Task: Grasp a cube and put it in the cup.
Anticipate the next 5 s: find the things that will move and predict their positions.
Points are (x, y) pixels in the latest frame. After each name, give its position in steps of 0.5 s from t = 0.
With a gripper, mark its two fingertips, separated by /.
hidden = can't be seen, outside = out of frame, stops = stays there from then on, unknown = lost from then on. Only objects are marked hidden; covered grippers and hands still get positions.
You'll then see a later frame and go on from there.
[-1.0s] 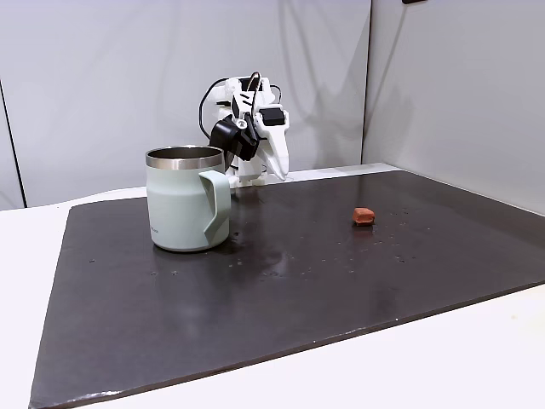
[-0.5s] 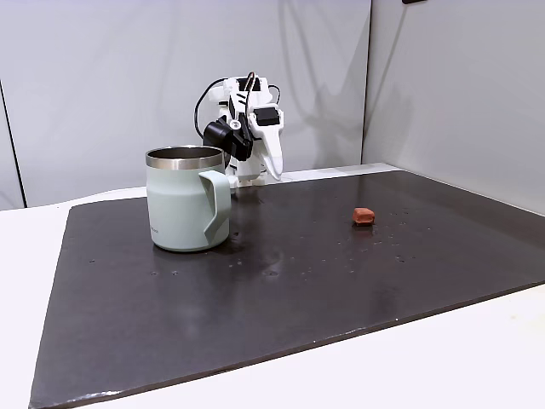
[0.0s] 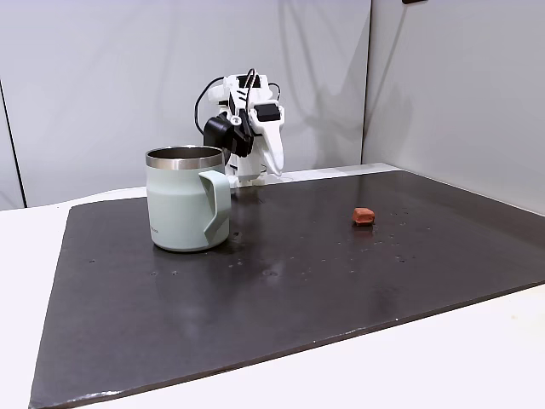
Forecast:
small red-orange cube: (364, 216) (364, 216) (364, 216) (364, 216) (364, 216) (364, 216) (364, 216) (362, 216) (359, 206) (344, 114) (286, 86)
gripper: (274, 173)/(274, 173) (294, 133)/(294, 133) (336, 139)/(336, 139) (357, 173)/(357, 173) (363, 198)/(363, 198) (358, 209)/(369, 219) (363, 220)/(376, 232) (358, 224)/(362, 230) (355, 214)/(357, 217) (338, 117)/(339, 115) (262, 97)/(261, 94)

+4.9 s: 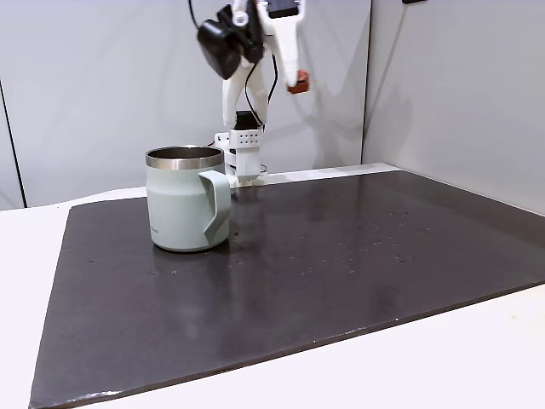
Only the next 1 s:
small red-orange cube: (297, 82) (242, 104) (187, 126)
gripper: (285, 95)/(285, 91) (194, 108)/(191, 106) (164, 138)/(161, 137)

